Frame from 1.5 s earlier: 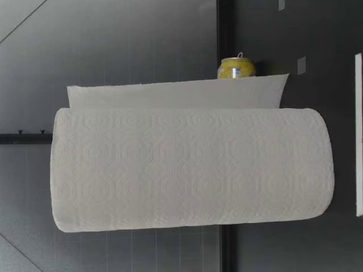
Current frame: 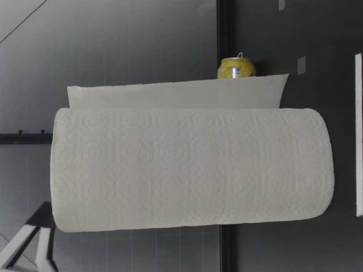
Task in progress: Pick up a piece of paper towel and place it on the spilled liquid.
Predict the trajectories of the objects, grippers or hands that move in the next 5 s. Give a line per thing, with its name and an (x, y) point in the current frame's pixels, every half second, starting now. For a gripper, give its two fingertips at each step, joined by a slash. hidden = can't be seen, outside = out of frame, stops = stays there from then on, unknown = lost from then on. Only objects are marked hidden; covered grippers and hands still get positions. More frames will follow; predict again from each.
white paper towel sheet: (177, 99) (177, 99) (177, 99) (177, 99) (177, 98) (179, 95) (185, 86) (192, 59) (195, 26) (201, 3) (213, 18)
left gripper: (47, 202)/(52, 205) (48, 204)/(54, 206) (50, 205)/(56, 207) (52, 206)/(57, 209) (52, 205)/(57, 207) (52, 204)/(57, 206) (54, 204)/(59, 206) (56, 202)/(61, 205) (56, 201)/(62, 203) (56, 199)/(62, 201) (55, 197)/(61, 200)
right gripper: outside outside outside (115, 104)/(123, 103) (113, 102)/(121, 101) (116, 99)/(124, 97) (138, 67)/(146, 65) (161, 34)/(167, 31) outside outside outside

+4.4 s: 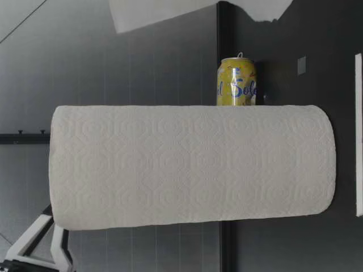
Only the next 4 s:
white paper towel sheet: (199, 0) (211, 15) (231, 20) (248, 13) (241, 14) (238, 22) (240, 24) (246, 22) (251, 20)
right gripper: outside outside outside outside outside (207, 14)/(212, 10) (212, 22)/(217, 18) (216, 25)/(221, 21) (218, 28)/(224, 24)

